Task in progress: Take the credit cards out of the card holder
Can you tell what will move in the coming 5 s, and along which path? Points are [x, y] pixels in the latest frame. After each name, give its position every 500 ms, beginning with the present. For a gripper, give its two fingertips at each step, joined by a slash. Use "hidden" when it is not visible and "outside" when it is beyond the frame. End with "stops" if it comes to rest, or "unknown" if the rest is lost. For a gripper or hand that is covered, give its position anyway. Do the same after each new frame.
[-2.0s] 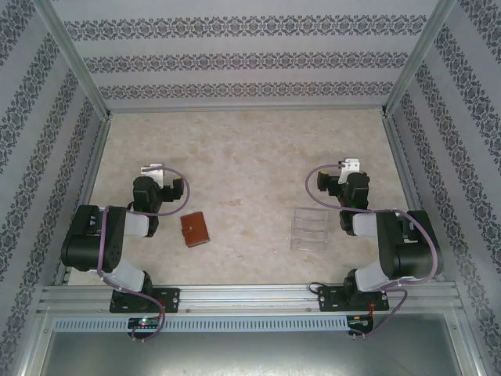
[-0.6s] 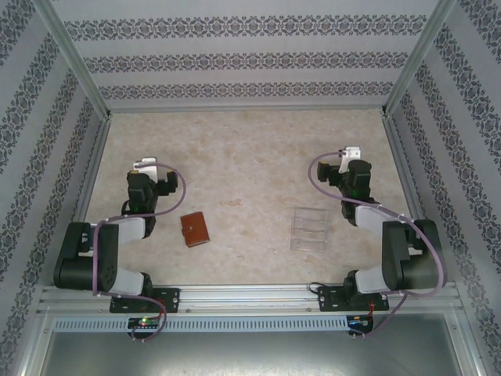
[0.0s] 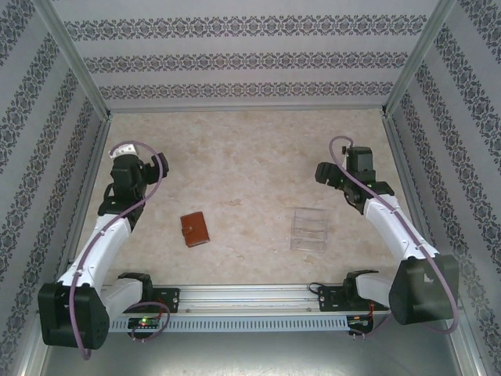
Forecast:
clear acrylic card rack: [310, 230] [310, 230] [310, 230] [310, 229] [308, 226] [294, 207] [257, 175] [251, 175] stops
robot's left gripper: [130, 164]/[158, 154] [134, 164]/[163, 156] [135, 173]/[165, 168] [135, 173]/[165, 168] [136, 173]/[165, 168] [136, 172]/[165, 168] [137, 172]/[166, 169] [139, 173]/[168, 170] [141, 174]/[169, 171] [140, 178]/[169, 174] [160, 205]/[186, 196]
robot's right gripper: [320, 171]/[344, 176] [325, 204]/[336, 208] [322, 216]/[328, 218] [323, 217]/[326, 218] [323, 217]/[325, 217] [308, 197]/[308, 197] [270, 164]/[270, 164] [263, 163]/[264, 163] [262, 163]/[264, 163] [261, 162]/[265, 162] [266, 160]/[271, 161]

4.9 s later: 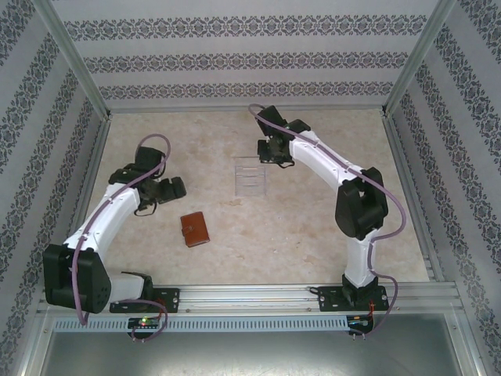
brown leather card holder: [195, 229] [195, 228] [195, 228] [196, 228] [220, 221] [243, 224] stops
robot's left gripper: [154, 199]/[180, 190] [177, 229]/[203, 220] [184, 235]/[208, 226] [188, 230]/[208, 224] [212, 222]/[233, 219] [235, 225]/[256, 225] [234, 223]/[256, 223] [238, 220]/[251, 220] [239, 223]/[249, 224] [240, 225]/[244, 226] [242, 225]/[243, 225]
robot's right gripper: [264, 159]/[270, 159] [271, 167]/[278, 168] [277, 168]/[283, 169] [276, 168]/[283, 169] [283, 176]/[290, 176] [300, 184]/[306, 185] [300, 189]/[307, 190] [295, 190]/[302, 191] [292, 192]/[298, 193] [281, 201]/[288, 203] [258, 210]/[264, 213]

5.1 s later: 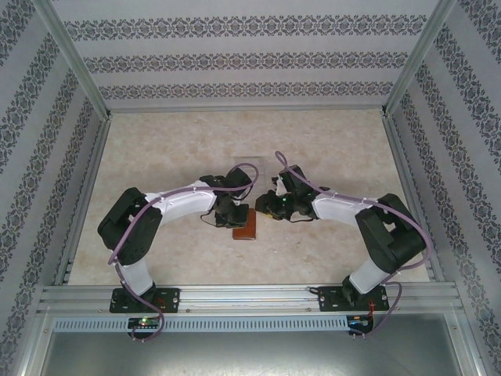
brown leather card holder: [244, 224] [247, 225] [249, 225] [251, 226] [253, 226] [255, 227] stops
robot's left gripper: [243, 225]/[244, 225] [245, 226]/[245, 226] [244, 227]/[244, 227] [235, 223]/[235, 223] [223, 224]/[229, 224] [230, 219]/[249, 217] [237, 224]/[248, 223] [235, 227]/[240, 226] [237, 229]/[238, 229] stops
robot's right gripper: [254, 210]/[259, 213] [249, 216]/[256, 220] [248, 219]/[251, 221] [252, 220]/[253, 221] [259, 220]/[263, 222] [264, 221]/[272, 225] [268, 217]/[277, 220] [263, 219]/[272, 221] [251, 218]/[266, 218] [240, 218]/[264, 215] [243, 221]/[267, 218]

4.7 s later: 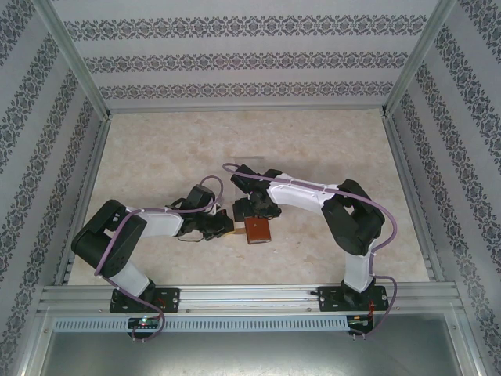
brown leather card holder: [258, 227] [258, 228] [258, 228] [259, 228] [261, 228] [255, 226] [250, 224] [246, 222] [248, 223] stops
white patterned credit card: hidden hidden [258, 229] [257, 229] [255, 229] [251, 227] [246, 225] stops
robot's left gripper: [236, 229]/[236, 229] [236, 229]/[236, 229] [235, 228]/[235, 228] [235, 228]/[235, 228] [233, 229]/[233, 229] [223, 220]/[225, 220] [210, 213]/[215, 211] [227, 221]/[228, 220] [222, 223]/[224, 222] [222, 223]/[224, 222] [224, 219]/[227, 219]
robot's right gripper: [240, 219]/[264, 216] [244, 222]/[268, 218] [247, 219]/[270, 215] [257, 217]/[273, 215] [275, 220]/[281, 220] [267, 216]/[268, 216] [260, 215]/[260, 215] [259, 216]/[259, 216] [262, 220]/[279, 220] [271, 225]/[294, 220] [272, 226]/[295, 220]

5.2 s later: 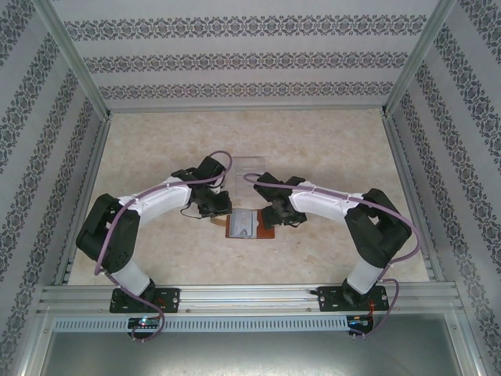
robot's left gripper: [228, 212]/[231, 211] [230, 216]/[238, 214] [230, 220]/[236, 219] stops
robot's right gripper: [270, 226]/[293, 220] [263, 222]/[285, 218] [254, 216]/[272, 216] [244, 218]/[256, 221] [253, 223]/[260, 226] [249, 222]/[254, 224] [248, 223]/[252, 224] [248, 222]/[253, 224] [248, 223]/[252, 225] [251, 222]/[254, 224] [250, 219]/[254, 221]

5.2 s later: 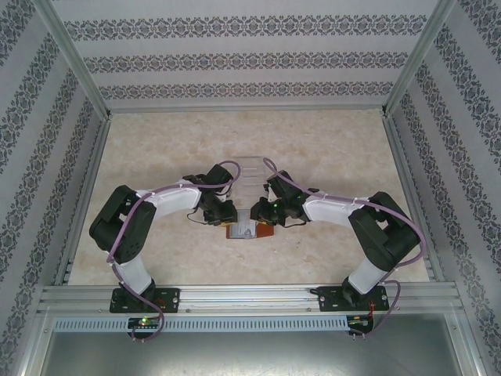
white patterned credit card: [246, 223] [247, 223] [247, 223] [247, 223] [247, 223] [248, 223] [253, 220] [260, 212] [262, 192] [258, 179] [252, 170]
robot's left gripper: [231, 222]/[236, 221] [233, 222]/[238, 221] [235, 222]/[241, 221] [234, 224]/[240, 223] [233, 224]/[240, 223] [233, 224]/[239, 223] [233, 224]/[239, 223] [235, 214]/[241, 214] [219, 203]/[225, 201] [207, 204]/[213, 201] [204, 203]/[209, 200]
robot's right gripper: [250, 219]/[254, 221] [252, 219]/[257, 221] [253, 218]/[258, 220] [254, 222]/[258, 224] [250, 221]/[254, 223] [253, 222]/[254, 222] [260, 219]/[260, 219] [264, 209]/[264, 209] [260, 186]/[260, 186] [256, 174]/[256, 174] [245, 167]/[245, 167]

